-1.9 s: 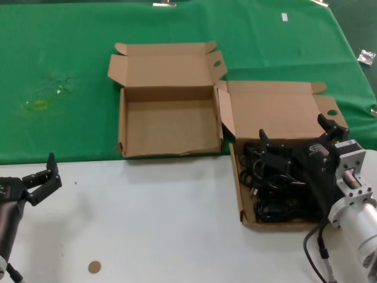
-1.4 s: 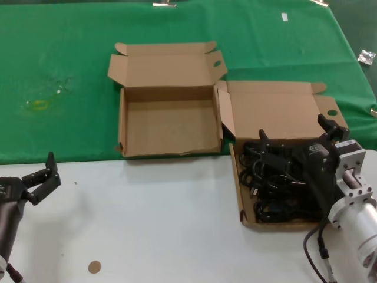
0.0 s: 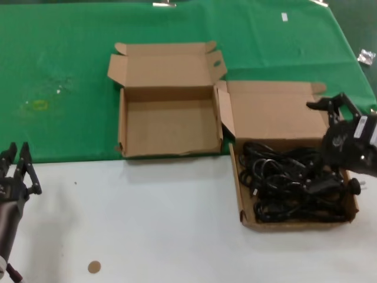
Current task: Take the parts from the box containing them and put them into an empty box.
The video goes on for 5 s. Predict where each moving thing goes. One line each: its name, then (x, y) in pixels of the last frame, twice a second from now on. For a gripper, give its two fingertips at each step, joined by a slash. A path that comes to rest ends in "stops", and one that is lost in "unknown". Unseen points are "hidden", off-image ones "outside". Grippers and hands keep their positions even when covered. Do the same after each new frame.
bundled black power cord: (303, 179) (303, 179) (303, 179) (303, 178) (302, 175) (300, 172) (288, 162) (231, 123) (168, 107) (165, 109) (169, 109)
robot's right gripper: (285, 166)/(311, 106) (305, 195)/(310, 134) (299, 203)/(299, 145) (303, 203)/(302, 156) (298, 196)/(298, 171) (297, 190)/(297, 179) (289, 164)/(289, 158) (225, 128)/(225, 122) (163, 109)/(163, 104) (156, 110)/(157, 105) (166, 109)/(166, 104)

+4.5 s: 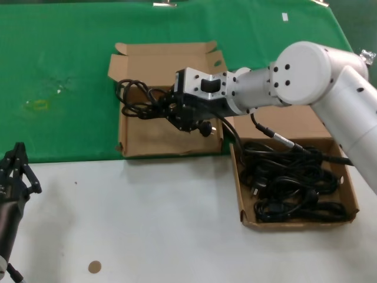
bundled black power cord: (165, 109) (169, 109) (168, 116) (164, 122) stops
robot's left gripper: (20, 146)/(25, 146) (20, 146)/(25, 146) (20, 146)/(25, 146) (20, 146)/(25, 146) (17, 147)/(28, 146) (8, 149)/(36, 147) outside/(46, 150) outside/(52, 153) stops
robot's right gripper: (156, 110)/(157, 105) (166, 109)/(166, 104) (163, 104)/(164, 96) (162, 101)/(165, 75) (156, 111)/(165, 69) (154, 119)/(178, 69) (169, 119)/(206, 76) (201, 120)/(248, 88) (245, 128)/(299, 109) (264, 133)/(320, 119) (264, 133)/(320, 119)

